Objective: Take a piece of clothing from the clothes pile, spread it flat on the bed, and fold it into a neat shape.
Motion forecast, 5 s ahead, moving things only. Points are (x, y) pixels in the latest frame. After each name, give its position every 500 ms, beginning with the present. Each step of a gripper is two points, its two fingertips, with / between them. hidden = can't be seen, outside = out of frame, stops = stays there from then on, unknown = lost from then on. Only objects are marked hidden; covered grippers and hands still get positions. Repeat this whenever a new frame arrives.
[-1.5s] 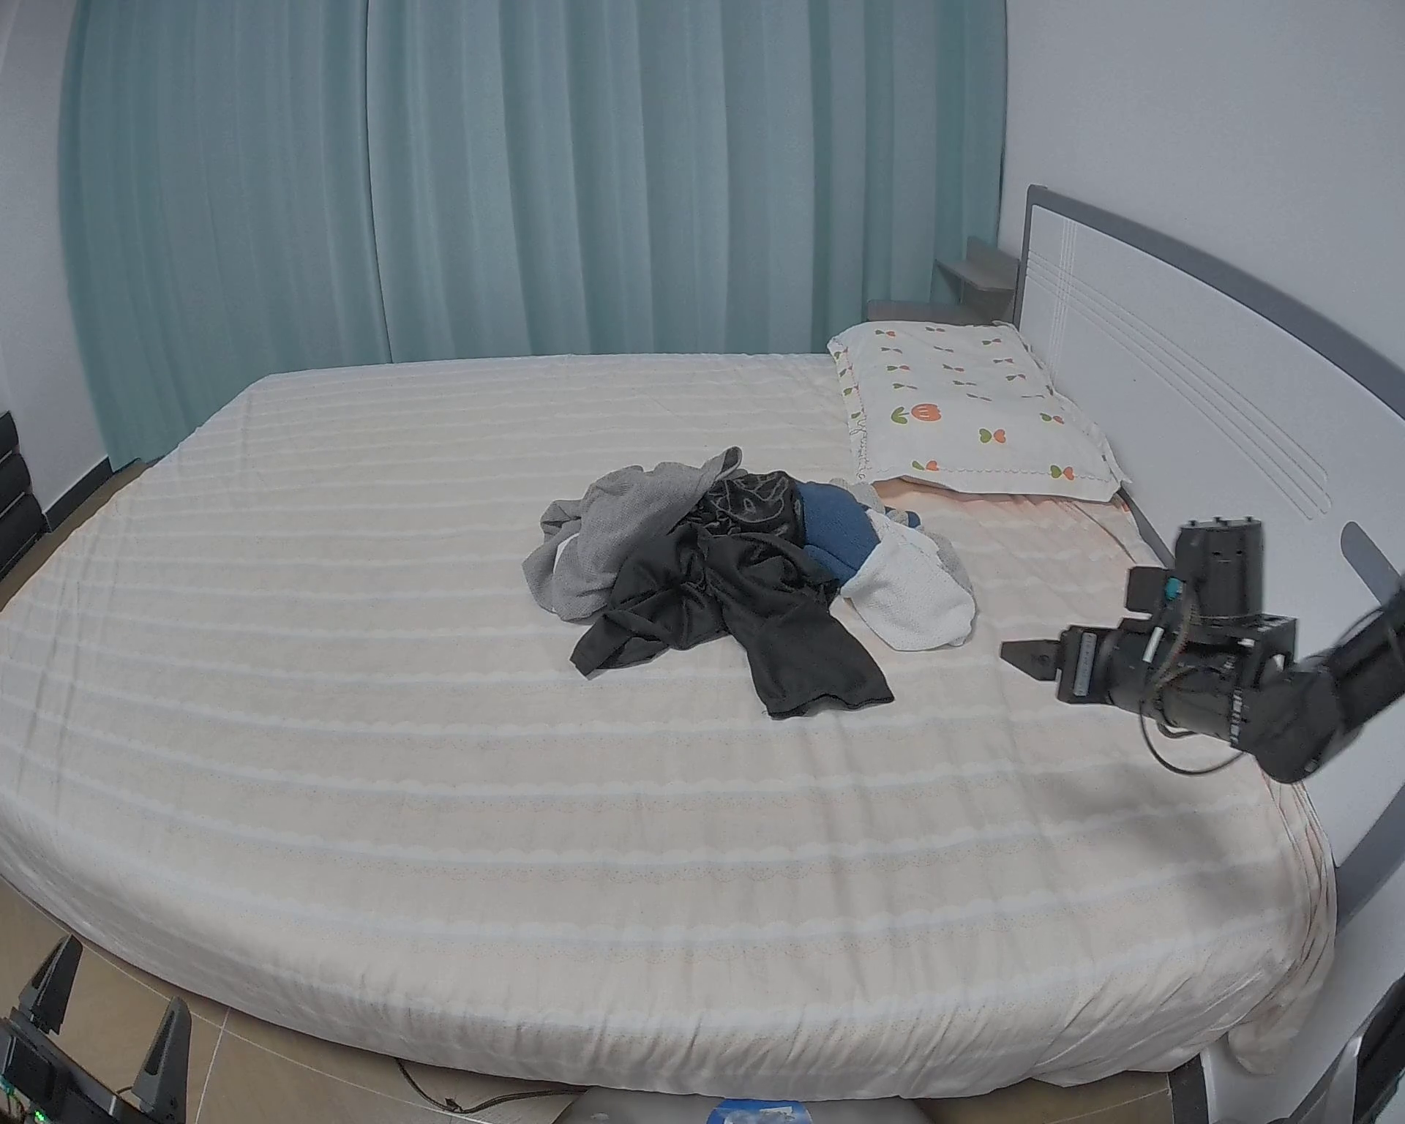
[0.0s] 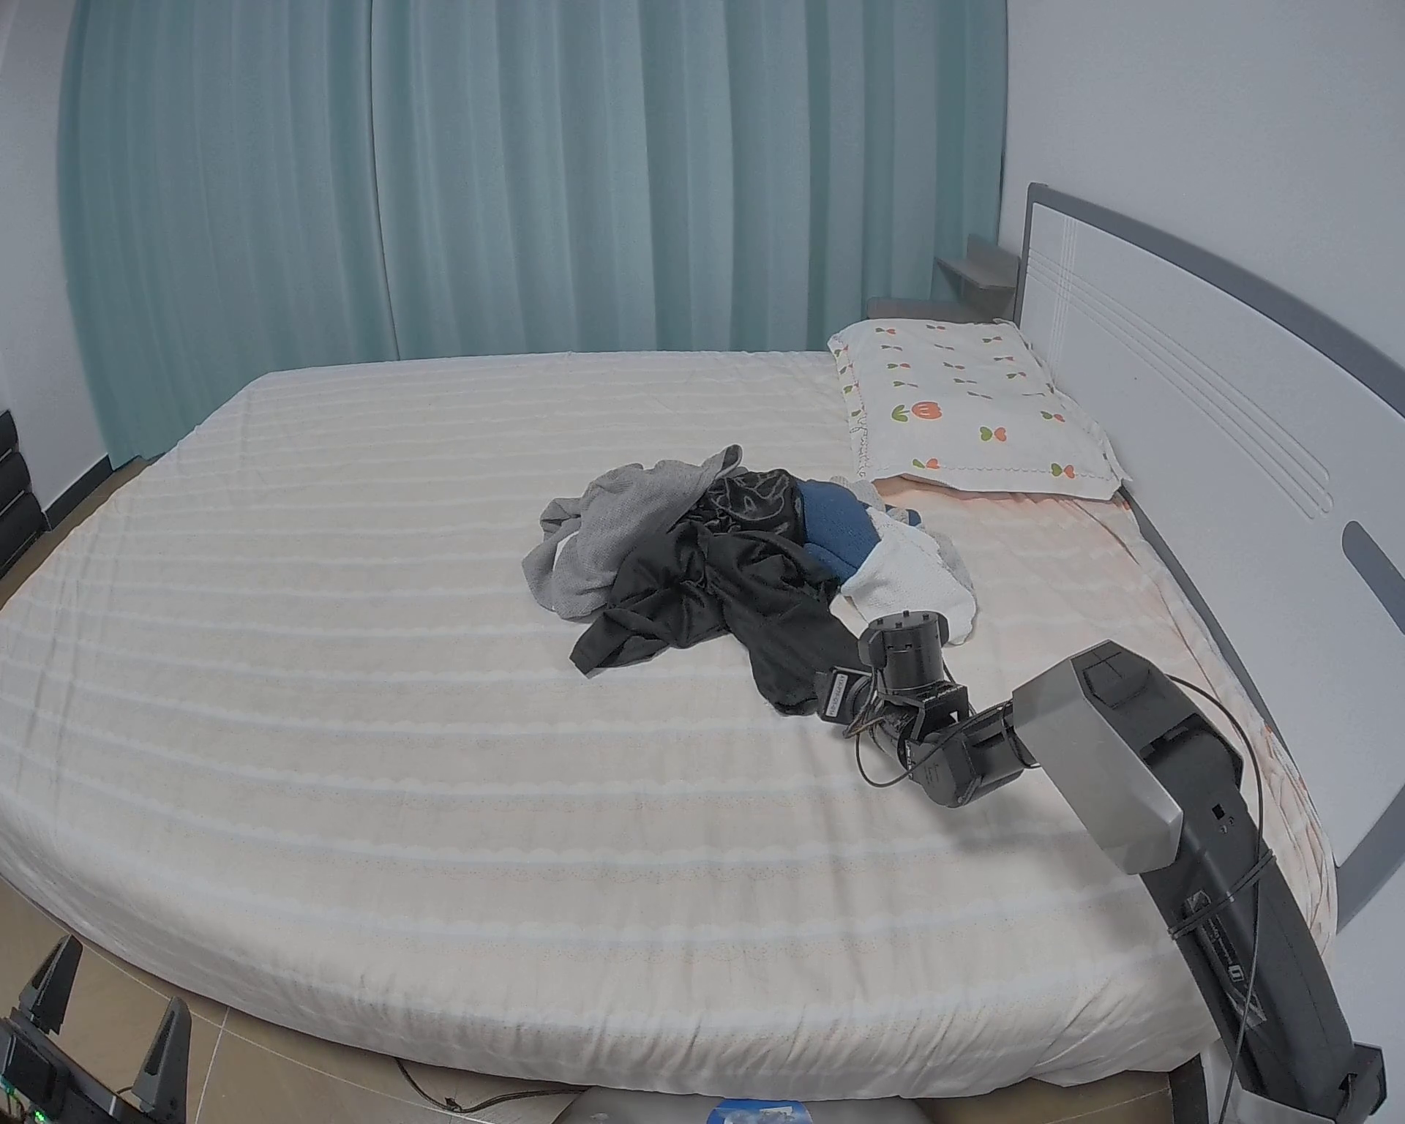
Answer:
black T-shirt: (735, 608) (736, 607) (746, 619) (776, 648) (823, 681) (869, 714) (872, 724) (869, 722) (872, 711) stops
robot's left gripper: (79, 941)/(181, 1001) (79, 941)/(181, 1001) (79, 941)/(180, 1001) (79, 941)/(181, 1001) (79, 940)/(181, 1002) (0, 861)/(77, 924) (114, 860)/(211, 916) (272, 878)/(378, 942) (450, 854)/(559, 896) (640, 814)/(742, 844) (655, 793)/(752, 819)
robot's right gripper: (826, 666)/(881, 679) (853, 669)/(858, 671) (874, 686)/(880, 689) (959, 630)/(964, 634) (1065, 506)/(1068, 510) (1082, 503)/(1084, 507) (1083, 531)/(1086, 535) (1073, 518)/(1076, 522) (1075, 492)/(1078, 496) (1082, 475)/(1084, 479) (1097, 431)/(1100, 437)

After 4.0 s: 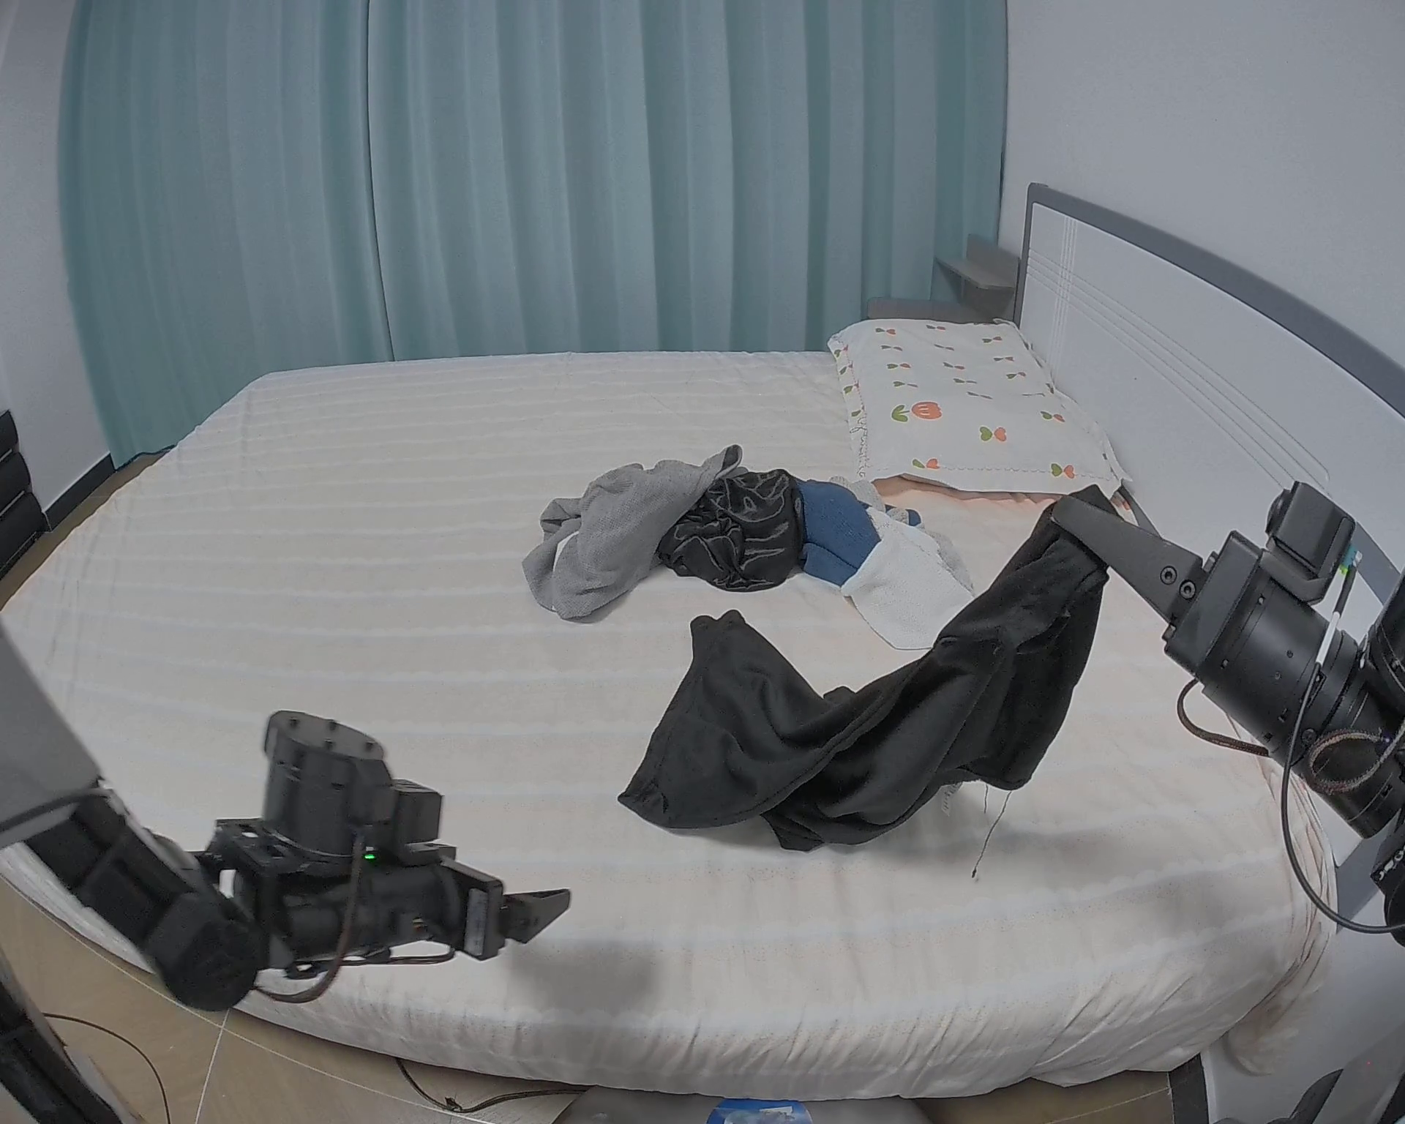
black T-shirt: (872, 711) (876, 703) (878, 703) (878, 708) (860, 734) (814, 790) (784, 826) (781, 824) (786, 811) (803, 804) (820, 796)
robot's left gripper: (450, 854)/(559, 896) (640, 814)/(742, 844) (655, 793)/(752, 819) (647, 792)/(653, 793) (598, 648)/(604, 647) (538, 676)/(544, 673) (569, 804)/(574, 801) (574, 823)/(580, 820) (571, 806)/(576, 803) (568, 799)/(573, 796) (555, 790)/(560, 786)
robot's right gripper: (1075, 492)/(1078, 496) (1082, 475)/(1084, 479) (1097, 431)/(1100, 437) (1086, 462)/(1089, 467) (1082, 367)/(1086, 372) (1046, 571)/(1051, 575) (976, 699)/(980, 702) (974, 723)/(979, 726) (975, 719)/(980, 722) (988, 703)/(993, 707) (989, 687)/(995, 690)

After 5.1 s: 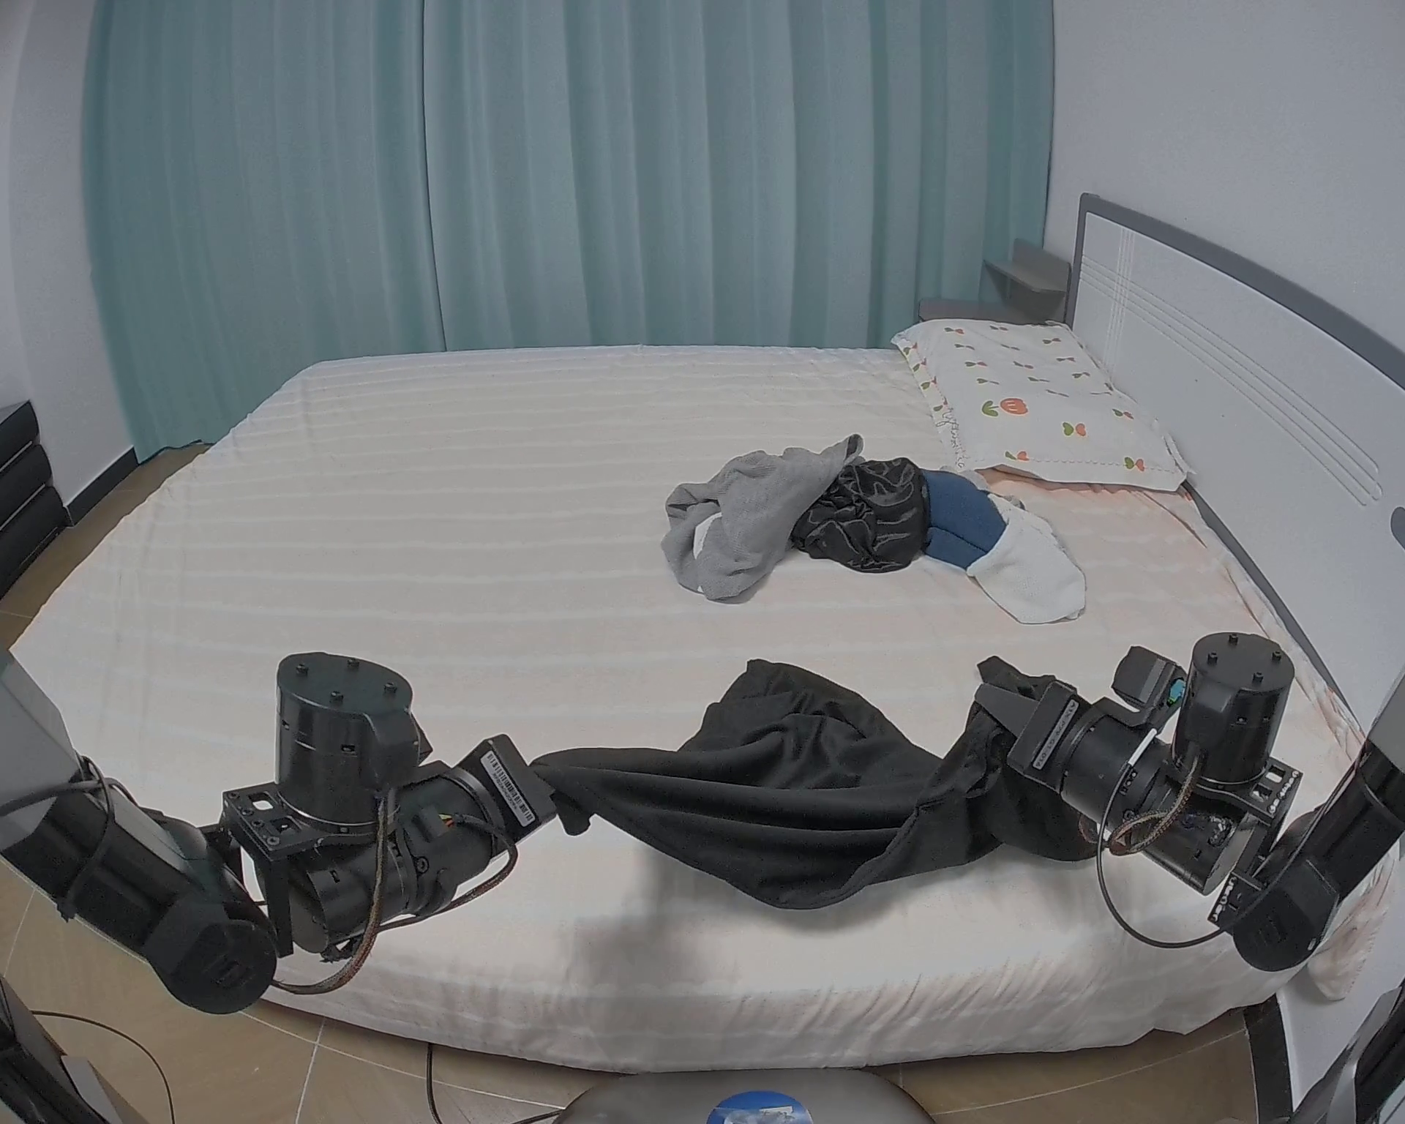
black T-shirt: (823, 795) (824, 800) (825, 805) (825, 807) (820, 806) (828, 820) (825, 811) (850, 780) (825, 713) (793, 694) (774, 760)
robot's left gripper: (551, 784)/(556, 780) (533, 777)/(538, 773) (531, 780)/(536, 776) (531, 781)/(535, 777) (515, 787)/(520, 783) (506, 815)/(511, 812) (486, 837)/(491, 834) (399, 789)/(403, 786) (391, 504)/(395, 497) (503, 454)/(508, 448) (543, 542)/(548, 538)
robot's right gripper: (988, 681)/(993, 685) (983, 692)/(988, 695) (983, 687)/(989, 690) (986, 684)/(991, 687) (983, 676)/(988, 679) (1003, 678)/(1008, 681) (1083, 678)/(1088, 681) (1238, 542)/(1241, 546) (1272, 319)/(1275, 327) (1145, 340)/(1150, 345) (1054, 428)/(1059, 432)

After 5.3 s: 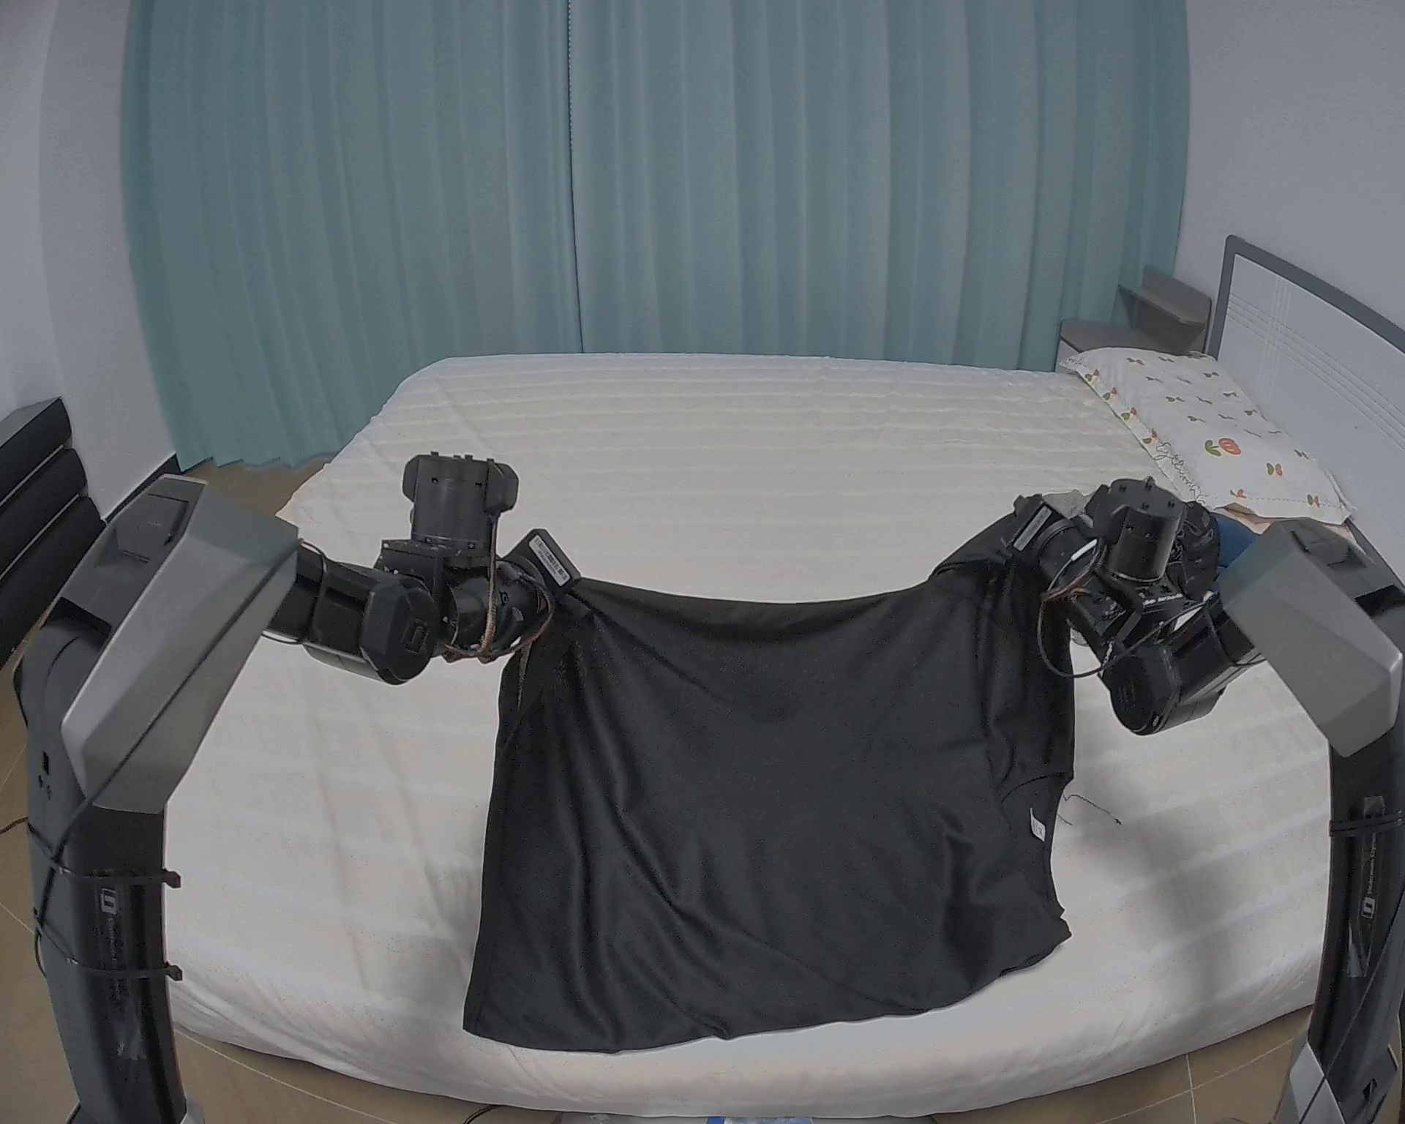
black T-shirt: (762, 799) (764, 819) (766, 834) (764, 818) (757, 793) (733, 793) (699, 793) (701, 770) (702, 762) stops
robot's left gripper: (553, 594)/(558, 590) (514, 711)/(584, 653) (485, 772)/(556, 709) (466, 863)/(537, 794) (464, 896)/(530, 823) (465, 899)/(533, 826) (434, 900)/(503, 830) (407, 929)/(481, 868) (398, 935)/(475, 882) (434, 899)/(442, 893) (418, 847)/(422, 843)
robot's right gripper: (1024, 497)/(1029, 501) (976, 593)/(1037, 633) (1014, 625)/(1065, 678) (1023, 695)/(1072, 752) (1024, 724)/(1072, 782) (1020, 729)/(1068, 786) (990, 755)/(1043, 809) (976, 767)/(1032, 819) (975, 769)/(1031, 821) (971, 770)/(1028, 821) (928, 775)/(985, 822)

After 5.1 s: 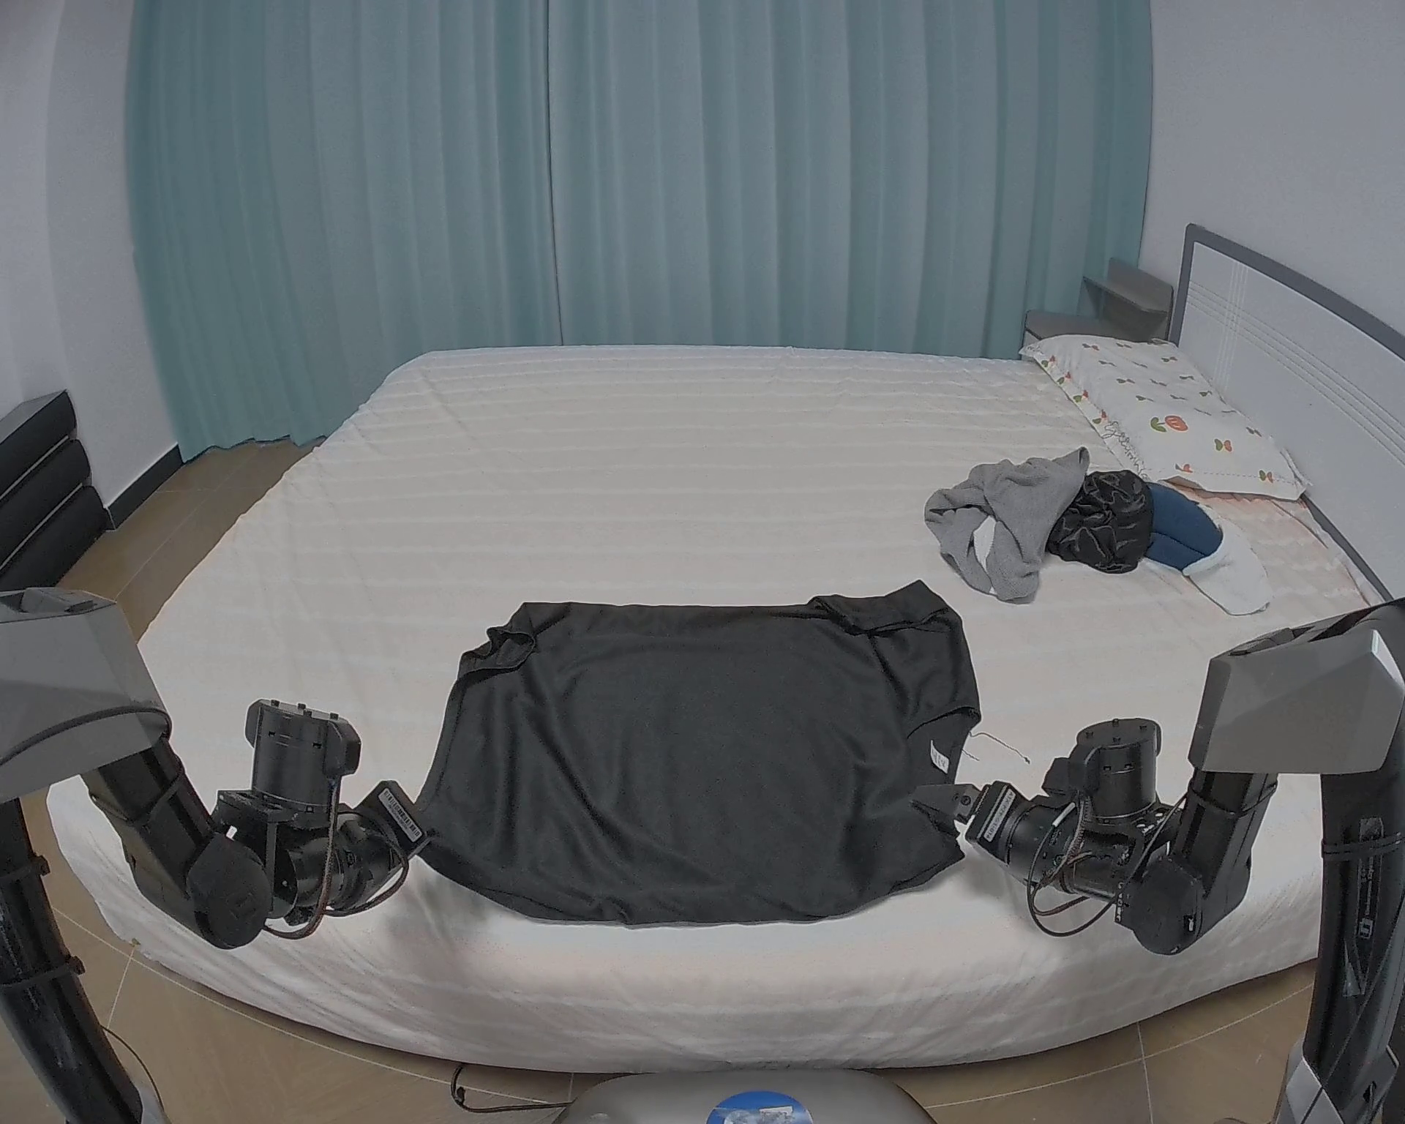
black T-shirt: (705, 755) (705, 750) (707, 746) (710, 741) (713, 734) (713, 732) (718, 732) stops
robot's left gripper: (415, 841)/(420, 836) (405, 818)/(410, 813) (395, 799)/(400, 794) (388, 769)/(392, 763) (380, 737)/(384, 731) (377, 735)/(380, 729) (373, 732)/(377, 726) (372, 731)/(375, 725) (370, 729)/(374, 723) (367, 723)/(370, 716) (361, 710)/(364, 704)
robot's right gripper: (922, 783)/(979, 829) (918, 794)/(956, 818) (962, 777)/(965, 779) (982, 690)/(985, 693) (967, 641)/(971, 644) (978, 702)/(981, 705) (982, 689)/(985, 691) (1050, 676)/(1052, 679) (1003, 690)/(1051, 735) (957, 774)/(994, 800) (975, 723)/(978, 725)

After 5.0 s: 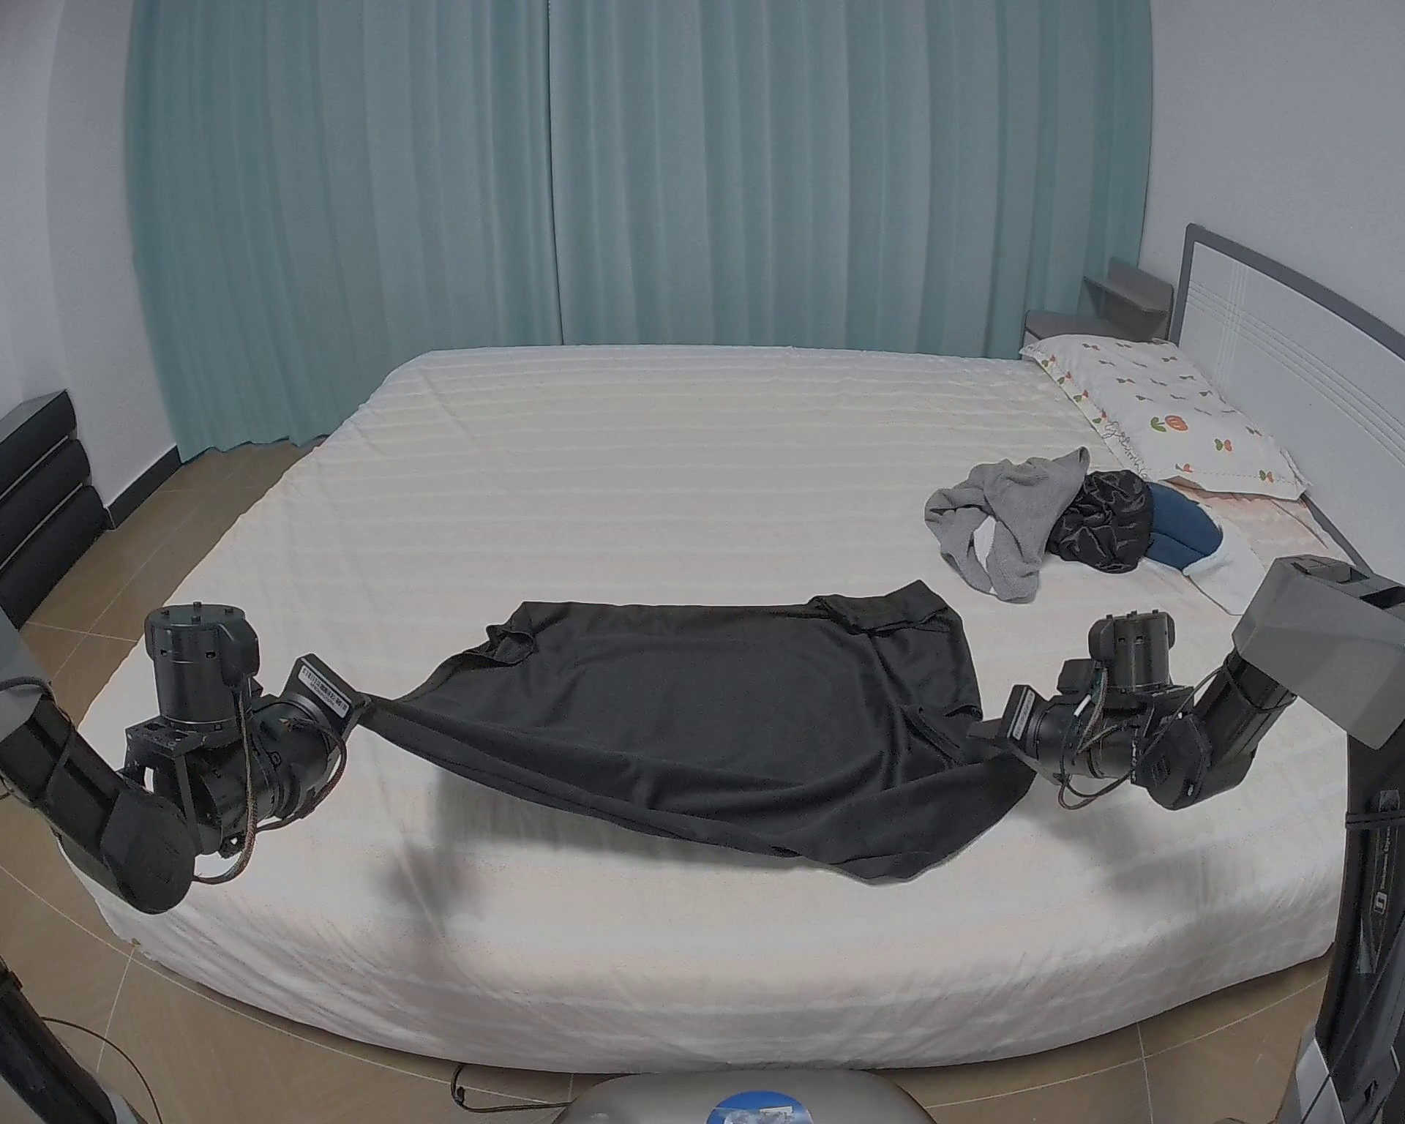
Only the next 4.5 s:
black T-shirt: (724, 727) (724, 727) (723, 727) (715, 723) (713, 696) (710, 693) (709, 694) (709, 694) (710, 695) (714, 705)
robot's right gripper: (975, 723)/(978, 725) (964, 718)/(1022, 760) (965, 761)/(1029, 801) (984, 730)/(988, 733) (971, 589)/(974, 593) (921, 598)/(960, 636) (918, 643)/(975, 694) (868, 718)/(935, 758) (911, 758)/(915, 760) (955, 787)/(959, 790)

